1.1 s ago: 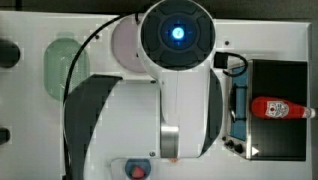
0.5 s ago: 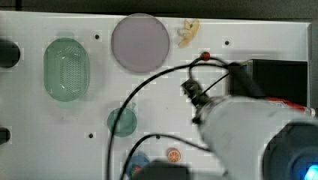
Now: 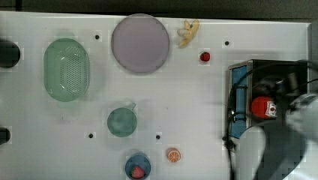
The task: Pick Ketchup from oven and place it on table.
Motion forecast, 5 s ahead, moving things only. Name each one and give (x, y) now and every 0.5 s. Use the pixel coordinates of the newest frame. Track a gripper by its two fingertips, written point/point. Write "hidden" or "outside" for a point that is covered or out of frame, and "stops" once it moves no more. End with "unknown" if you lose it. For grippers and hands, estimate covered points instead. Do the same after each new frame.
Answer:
red ketchup bottle: (281, 108) (281, 108) (280, 110) (280, 110) hidden hidden (146, 73) (172, 85) (197, 94) (197, 94) hidden
gripper: (273, 122)/(261, 90) (299, 128)/(297, 100) (278, 125)/(278, 100) (277, 121)/(277, 102) (269, 104)/(265, 84) (180, 68)/(167, 52) (139, 98)/(126, 87) (178, 113)/(169, 100) (186, 110)/(174, 93) (168, 91)/(152, 68) (198, 95)/(177, 60)

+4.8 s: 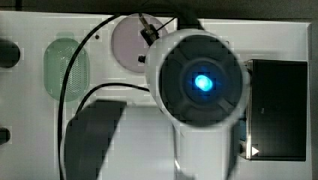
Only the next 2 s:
gripper: (176, 75)/(155, 44) (198, 105)/(179, 74) (186, 101)/(166, 72) (185, 102)/(167, 74) (192, 99)/(174, 70)

